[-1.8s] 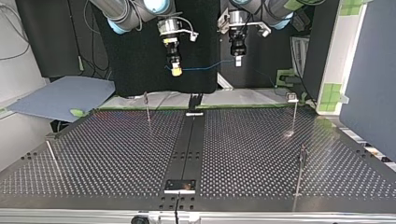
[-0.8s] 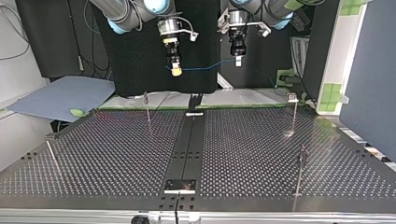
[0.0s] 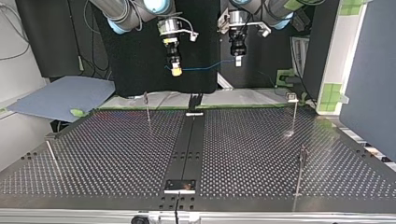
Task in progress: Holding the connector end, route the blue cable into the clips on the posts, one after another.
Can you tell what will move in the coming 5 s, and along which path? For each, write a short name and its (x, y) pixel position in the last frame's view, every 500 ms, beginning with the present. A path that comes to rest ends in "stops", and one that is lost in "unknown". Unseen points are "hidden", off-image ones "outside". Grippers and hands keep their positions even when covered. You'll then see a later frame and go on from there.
blue cable: (221, 62) (221, 62) (221, 62) (221, 62) (221, 62) (221, 61) (220, 59) (219, 58) (219, 58) (220, 61) (226, 70)
robot's left gripper: (238, 65) (238, 65) (238, 65) (238, 65) (238, 65) (237, 61) (237, 60) (237, 60) (237, 60) (239, 62) (247, 71)
robot's right gripper: (177, 71) (177, 71) (177, 71) (177, 71) (177, 71) (177, 71) (177, 71) (176, 66) (175, 59) (176, 65) (180, 81)

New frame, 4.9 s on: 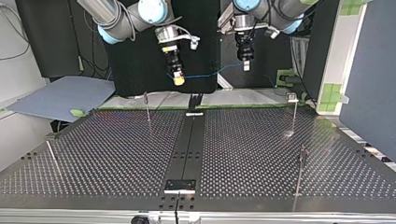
blue cable: (225, 67) (233, 82) (244, 88) (254, 94) (265, 103) (273, 113) (280, 125) (283, 130) (285, 134) (287, 137) (287, 138)
robot's left gripper: (246, 68) (255, 86) (270, 99) (285, 100) (293, 107) (298, 110) (309, 127) (317, 137) (333, 149) (322, 155) (326, 159)
robot's right gripper: (180, 79) (182, 91) (181, 100) (195, 102) (207, 109) (217, 121) (228, 134) (230, 140) (228, 139) (232, 139) (229, 140)

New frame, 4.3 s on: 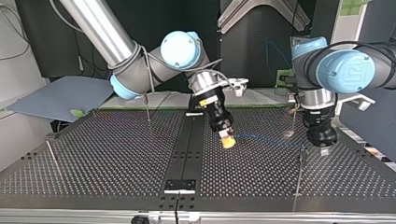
blue cable: (286, 136) (287, 137) (288, 138) (288, 140) (283, 144) (281, 145) stops
robot's left gripper: (325, 153) (325, 158) (325, 163) (333, 170) (325, 171) (324, 180) (324, 182) (325, 181) (331, 176) (327, 161) (311, 138)
robot's right gripper: (229, 139) (231, 140) (229, 142) (228, 143) (217, 149) (211, 155) (208, 158) stops

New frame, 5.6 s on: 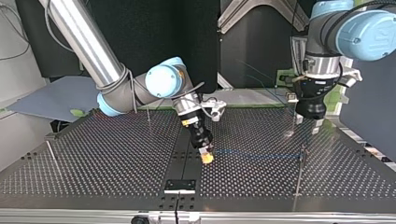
robot's left gripper: (308, 126) (310, 129) (305, 124) (312, 136) (312, 137) (312, 137) (307, 136) (289, 144) (273, 151) (275, 162) (273, 172)

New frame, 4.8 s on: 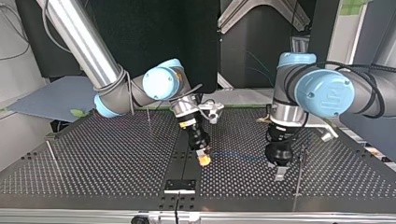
blue cable: (277, 147) (277, 148) (277, 149) (277, 149) (277, 149) (277, 149) (276, 148) (276, 146) (277, 143) (275, 140) (272, 139)
robot's left gripper: (276, 171) (272, 170) (275, 169) (275, 169) (277, 168) (276, 167) (274, 166) (265, 161) (248, 145) (236, 138) (227, 124)
robot's right gripper: (206, 156) (206, 156) (206, 156) (206, 156) (205, 156) (205, 156) (205, 156) (204, 151) (195, 140) (192, 131) (185, 121)

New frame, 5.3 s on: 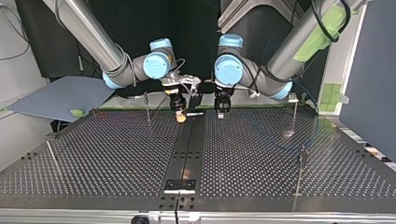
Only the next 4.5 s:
blue cable: (270, 137) (267, 135) (264, 134) (261, 133) (257, 131) (254, 129) (251, 126) (250, 123) (248, 122) (246, 121)
robot's left gripper: (221, 116) (205, 106) (194, 96) (191, 88) (186, 81) (176, 78) (168, 80) (168, 80) (167, 80) (162, 86)
robot's right gripper: (182, 115) (176, 103) (172, 95) (164, 87) (159, 78) (151, 73) (140, 74) (132, 77) (128, 78) (125, 81)

